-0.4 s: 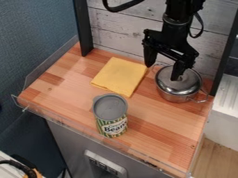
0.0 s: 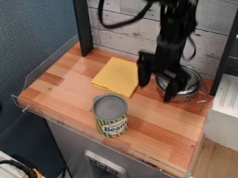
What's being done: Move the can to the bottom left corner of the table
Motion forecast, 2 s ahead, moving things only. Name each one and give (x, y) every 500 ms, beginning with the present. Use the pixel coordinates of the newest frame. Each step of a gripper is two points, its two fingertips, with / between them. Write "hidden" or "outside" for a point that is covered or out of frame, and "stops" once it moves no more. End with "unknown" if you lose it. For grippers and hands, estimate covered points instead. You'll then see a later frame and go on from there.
green beans can: (111, 116) (109, 115) (92, 104) (70, 98) (47, 92)
black robot gripper: (142, 86)/(166, 101) (128, 116)/(152, 133) (105, 111)/(127, 125) (82, 101)/(104, 113) (59, 91)/(80, 101)

